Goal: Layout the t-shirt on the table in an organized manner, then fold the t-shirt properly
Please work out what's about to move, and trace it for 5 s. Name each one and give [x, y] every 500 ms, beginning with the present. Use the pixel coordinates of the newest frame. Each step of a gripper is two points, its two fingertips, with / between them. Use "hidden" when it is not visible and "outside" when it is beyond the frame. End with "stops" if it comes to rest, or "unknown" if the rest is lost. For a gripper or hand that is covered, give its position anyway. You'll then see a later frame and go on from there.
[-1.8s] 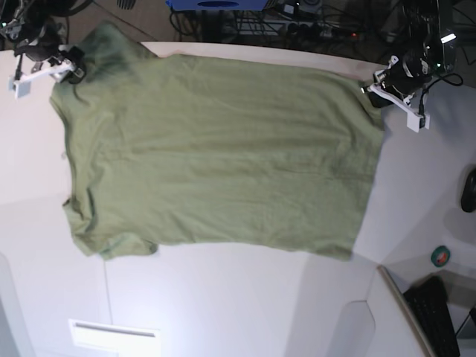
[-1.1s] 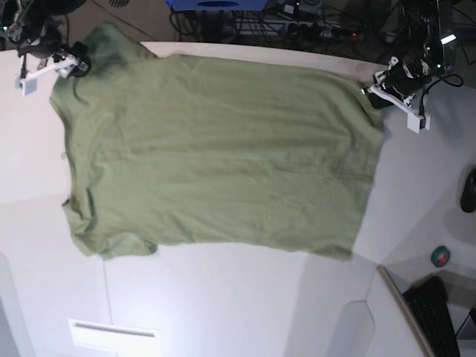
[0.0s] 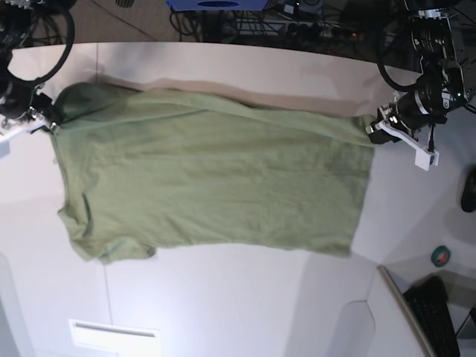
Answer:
green t-shirt: [210, 174] [210, 179] [211, 185] [212, 187] stops
robot's left gripper: [373, 138]/[372, 139] [372, 141]/[372, 142] [370, 143]/[370, 143] [377, 148]/[377, 148] [377, 154]/[376, 155] [406, 163]/[381, 182] [430, 119]/[430, 119] [421, 105]/[421, 105] [422, 102]/[422, 102] [422, 100]/[422, 100] [426, 93]/[426, 93]
robot's right gripper: [53, 128]/[52, 127] [54, 147]/[53, 146] [58, 163]/[58, 162] [62, 163]/[61, 162] [65, 167]/[59, 157] [58, 173]/[46, 161] [75, 118]/[62, 104] [104, 129]/[89, 117] [99, 119]/[92, 113] [98, 155]/[97, 155] [99, 188]/[99, 188]

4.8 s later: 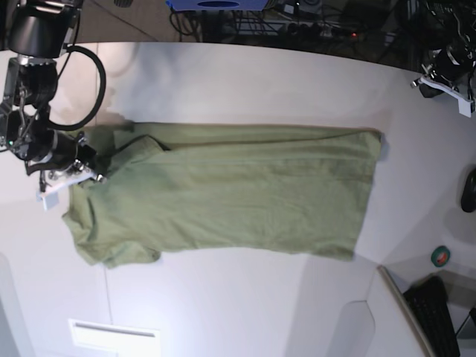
robot's left gripper: [425, 94]/[425, 94] [426, 91]/[426, 91] [420, 84]/[420, 84] [424, 89]/[423, 89] [410, 88]/[410, 88] [410, 87]/[410, 87] [412, 87]/[412, 87] [432, 84]/[432, 84] [434, 79]/[433, 79] [420, 87]/[420, 87] [343, 130]/[343, 130]
robot's right gripper: [98, 178]/[97, 177] [83, 200]/[83, 200] [101, 186]/[85, 171] [150, 153]/[150, 153] [223, 140]/[222, 140] [210, 158]/[209, 158] [213, 182]/[213, 182] [256, 155]/[255, 155] [263, 164]/[262, 164] [251, 188]/[250, 188] [221, 225]/[220, 225]

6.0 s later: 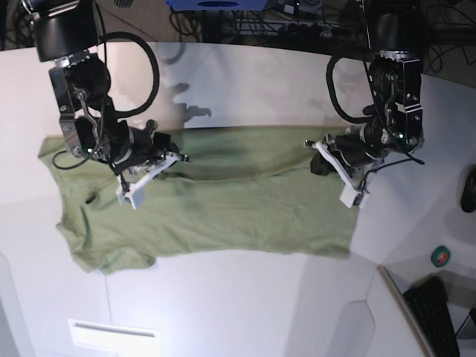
robot's left gripper: [313, 171]/[313, 171] [303, 165]/[303, 165] [305, 193]/[305, 193] [282, 156]/[281, 156] [299, 167]/[299, 167] [304, 189]/[304, 189] [308, 189]/[308, 188] [371, 163]/[371, 163] [409, 139]/[387, 151] [393, 135]/[375, 151] [370, 157]/[354, 174]
robot's right gripper: [172, 164]/[171, 164] [173, 163]/[172, 163] [170, 151]/[169, 150] [171, 152]/[170, 152] [170, 152]/[169, 152] [167, 146]/[166, 145] [168, 147]/[167, 146] [142, 179]/[141, 178] [51, 174]/[36, 155] [57, 137]/[48, 115] [63, 155]/[56, 132]

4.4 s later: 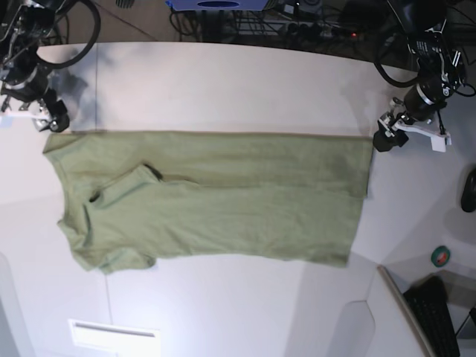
green t-shirt: [209, 196] [209, 196] [212, 194] [221, 154] [227, 126] stops
robot's left gripper: [397, 132]/[379, 147] [371, 154]/[354, 171] [353, 160]/[352, 160] [375, 119]/[374, 119] [377, 95]/[377, 96] [407, 87]/[385, 101] [445, 110]/[440, 113] [384, 124]/[384, 124] [423, 130]/[423, 130] [425, 131]/[425, 131] [426, 136]/[426, 136]
robot's right gripper: [56, 131]/[47, 109] [62, 151]/[55, 129] [62, 145]/[62, 143] [64, 101]/[63, 100] [73, 75]/[72, 74] [72, 82]/[63, 66] [29, 89]/[22, 72] [41, 188]/[41, 188] [101, 231]/[75, 224] [128, 225]/[100, 225] [113, 214]/[105, 214]

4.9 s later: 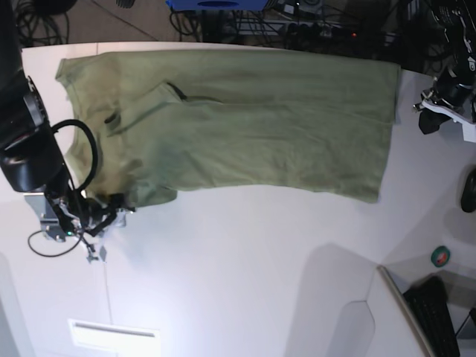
green t-shirt: [228, 122] [225, 126] [225, 126] [225, 126] [225, 125] [222, 122] [223, 122] [222, 118] [221, 108] [221, 101] [222, 98]
robot's left gripper: [425, 131]/[425, 131] [419, 191]/[389, 194] [371, 206]/[343, 206] [355, 201]/[354, 201] [353, 184]/[352, 184] [372, 176]/[371, 176] [375, 176]/[374, 175] [382, 166]/[381, 165] [380, 144]/[379, 144] [381, 133]/[380, 132] [386, 134]/[385, 133]
robot's right gripper: [122, 214]/[100, 215] [125, 214]/[124, 214] [141, 209]/[140, 209] [136, 209]/[135, 209] [119, 210]/[118, 210] [117, 215]/[116, 216] [103, 220]/[102, 220] [94, 206]/[93, 206] [90, 186]/[89, 187] [98, 153]/[97, 153] [92, 131]/[90, 131]

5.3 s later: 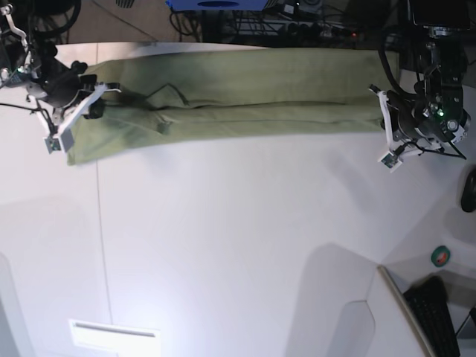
green t-shirt: [222, 96] [225, 94] [225, 94] [226, 94] [219, 106] [211, 119] [210, 121] [210, 121] [210, 121] [218, 120] [231, 120]
robot's left gripper: [385, 124]/[384, 123] [384, 112]/[383, 111] [386, 111]/[376, 101] [404, 126]/[387, 115] [360, 88]/[360, 88] [348, 132]/[348, 132] [384, 156]/[383, 156] [397, 125]/[369, 131] [375, 142]/[353, 146] [380, 141]/[379, 141] [366, 144]/[364, 144]
robot's right gripper: [98, 120]/[97, 120] [99, 115]/[98, 115] [112, 105]/[96, 105] [107, 125]/[85, 124] [89, 133]/[89, 133] [79, 142]/[79, 142] [76, 160]/[75, 160] [74, 151]/[73, 151] stops

